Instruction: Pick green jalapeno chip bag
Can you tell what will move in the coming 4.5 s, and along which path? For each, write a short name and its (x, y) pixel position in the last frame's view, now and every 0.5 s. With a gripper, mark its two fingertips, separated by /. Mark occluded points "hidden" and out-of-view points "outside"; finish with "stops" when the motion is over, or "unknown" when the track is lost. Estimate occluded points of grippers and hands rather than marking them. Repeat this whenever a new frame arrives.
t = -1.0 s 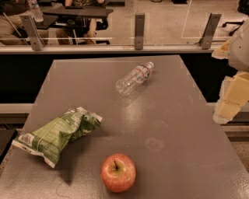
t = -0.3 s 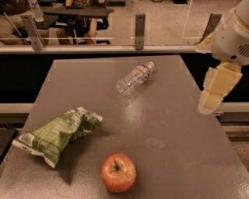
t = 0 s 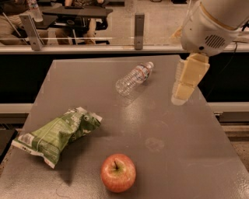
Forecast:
green jalapeno chip bag: (58, 135) (58, 135) (58, 135) (58, 135) (58, 135) (58, 135) (61, 128) (61, 114) (54, 92) (50, 83)
robot gripper with yellow fingers: (178, 102)/(171, 40) (134, 107)/(118, 47) (102, 124)/(79, 66) (93, 137)/(61, 89) (87, 144)/(55, 103) (78, 145)/(56, 119) (73, 134)/(63, 121) (71, 118)/(65, 109) (67, 95)/(60, 86) (65, 87)/(58, 78)

